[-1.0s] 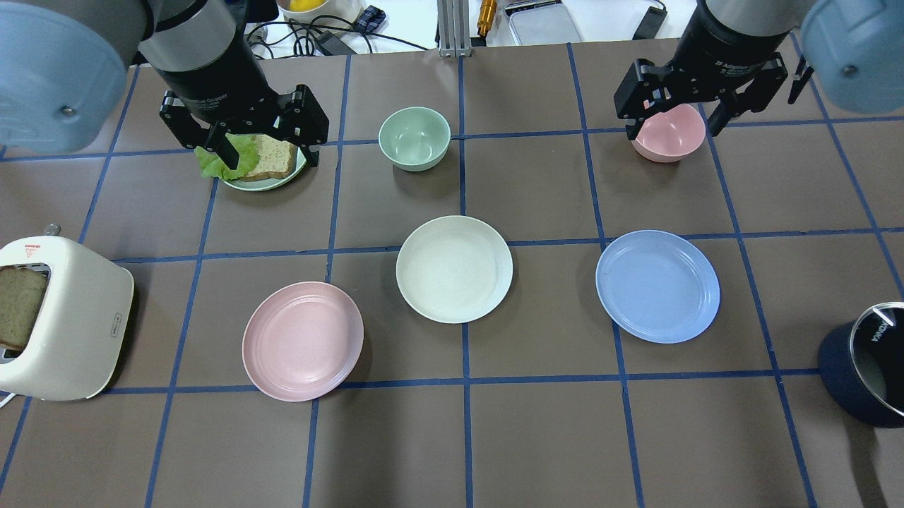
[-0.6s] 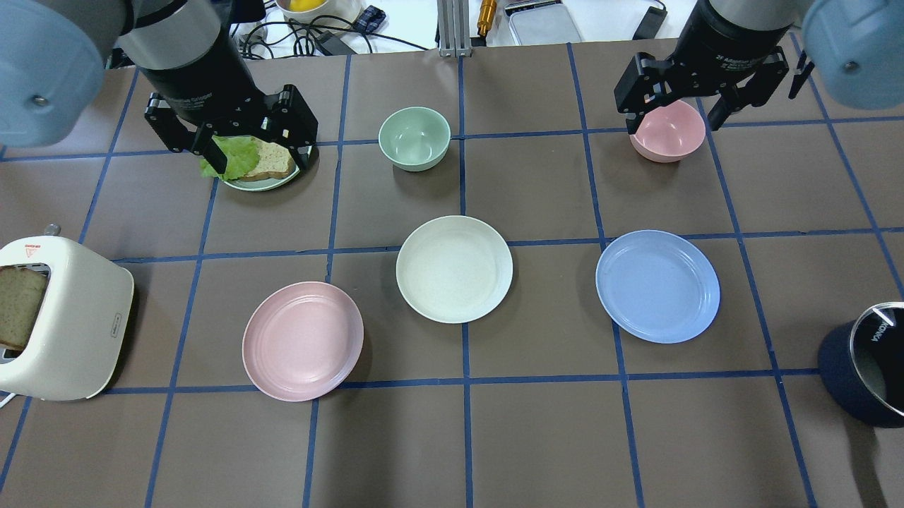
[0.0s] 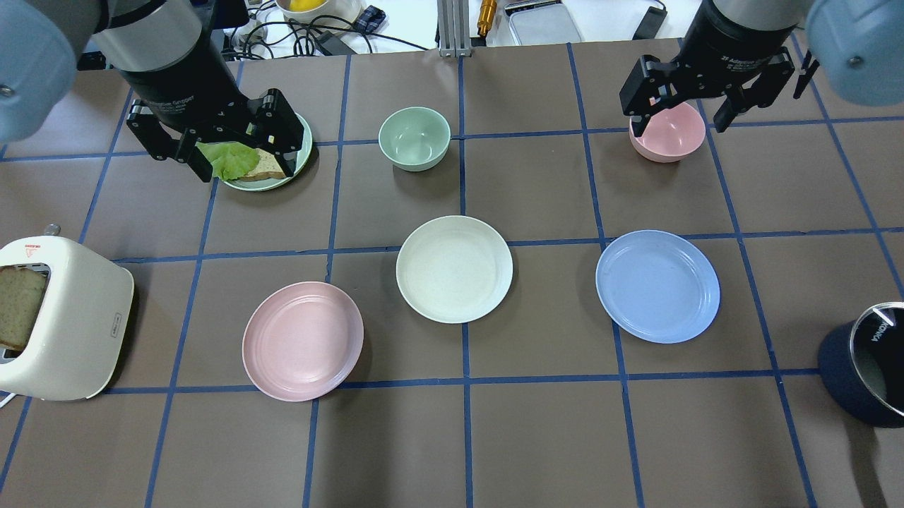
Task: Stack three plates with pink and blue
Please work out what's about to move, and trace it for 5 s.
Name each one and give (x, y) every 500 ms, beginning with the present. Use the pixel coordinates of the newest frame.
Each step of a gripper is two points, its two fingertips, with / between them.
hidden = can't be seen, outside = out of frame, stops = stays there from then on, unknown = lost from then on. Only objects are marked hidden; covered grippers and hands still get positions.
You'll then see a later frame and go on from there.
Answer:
pink plate: (302, 340) (302, 340) (302, 340) (302, 340) (302, 340) (301, 349) (297, 335) (298, 280) (345, 249) (410, 261) (440, 261)
blue plate: (657, 286) (657, 286) (657, 286) (657, 286) (657, 286) (657, 286) (653, 283) (656, 273) (669, 247) (678, 229) (681, 220)
robot's left gripper: (212, 176)/(288, 171) (219, 182)/(294, 178) (253, 222)/(319, 220) (302, 306)/(358, 306) (326, 350)/(376, 351) (350, 353)/(370, 353) (355, 337)/(357, 337) (354, 269)/(357, 269) (401, 229)/(403, 228) (470, 240)/(472, 240) (500, 244)/(502, 244)
robot's right gripper: (638, 130)/(712, 127) (633, 139)/(706, 137) (662, 157)/(727, 161) (694, 215)/(754, 222) (696, 259)/(750, 267) (689, 271)/(736, 282) (698, 285)/(712, 288) (709, 275)/(714, 276) (726, 248)/(729, 249) (737, 226)/(741, 227) (740, 220)/(743, 221)

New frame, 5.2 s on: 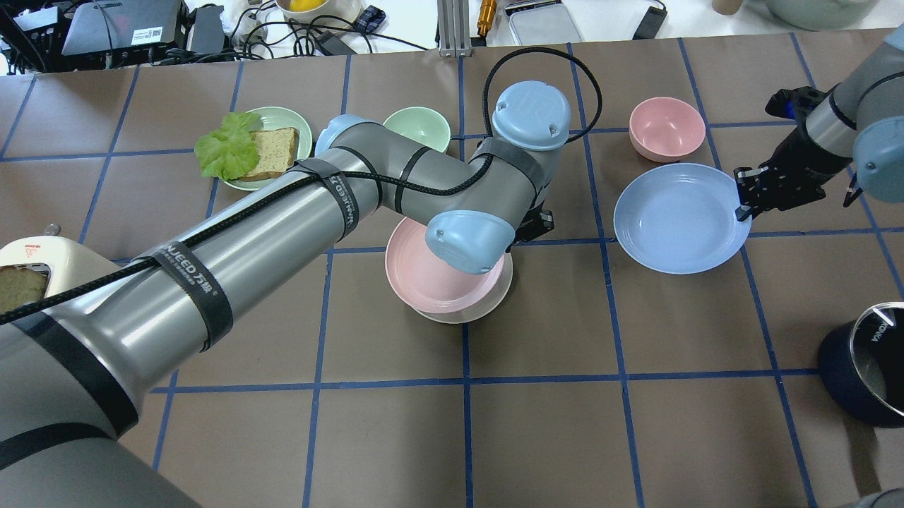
blue plate: (682, 217) (684, 211) (647, 213) (582, 218) (507, 228) (459, 243) (446, 255) (452, 262) stops
robot's left gripper: (500, 246)/(502, 246) (496, 247)/(513, 247) (436, 211)/(493, 211) (327, 182)/(395, 183) (249, 209)/(324, 204) (233, 199)/(308, 193) stops
robot's right gripper: (741, 217)/(744, 217) (744, 208)/(747, 209) (718, 209)/(722, 210) (642, 214)/(645, 215) (554, 224)/(557, 224) (514, 250)/(517, 251) (500, 262)/(503, 263) (503, 254)/(525, 260) (531, 205)/(579, 211) (581, 149)/(640, 150) (630, 135)/(701, 129)

